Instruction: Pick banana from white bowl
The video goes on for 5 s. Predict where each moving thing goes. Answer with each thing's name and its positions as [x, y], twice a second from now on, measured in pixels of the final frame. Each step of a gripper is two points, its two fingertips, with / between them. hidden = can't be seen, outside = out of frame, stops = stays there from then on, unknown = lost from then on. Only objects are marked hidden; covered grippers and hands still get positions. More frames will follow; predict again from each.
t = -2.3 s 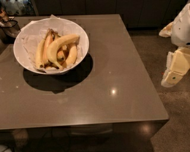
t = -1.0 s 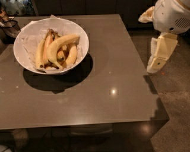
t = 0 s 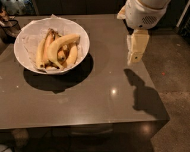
robot gripper: [130, 64]/[118, 18] [122, 59]/[109, 15] [114, 54]/[101, 12] [107, 51]/[93, 11] [100, 50]/[86, 15] [93, 50]/[78, 20] [87, 48]/[71, 21] [81, 46]/[65, 21] [75, 43]/[59, 20] [75, 45]/[59, 25] [74, 48]/[59, 30]

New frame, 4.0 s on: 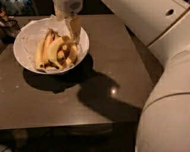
robot gripper: [75, 43]/[59, 20] [75, 45]/[59, 25] [74, 48]/[59, 30] [73, 49]/[59, 33] [71, 48]/[58, 34] [70, 47]/[58, 35] [69, 47]/[60, 37] [69, 47]/[62, 39] [68, 47]/[62, 39] [68, 45]/[62, 38] [68, 42]/[61, 35]

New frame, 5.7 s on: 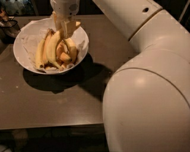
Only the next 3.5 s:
curved yellow banana: [58, 41] [59, 39] [59, 37] [57, 34] [54, 30] [48, 28] [42, 29] [39, 33]
robot gripper: [67, 38]/[60, 30] [67, 36]/[60, 28] [67, 34]/[59, 25] [66, 31]/[58, 22] [63, 26]/[54, 17] [58, 24]/[49, 14] [53, 24]/[45, 14] [52, 27]/[43, 17]

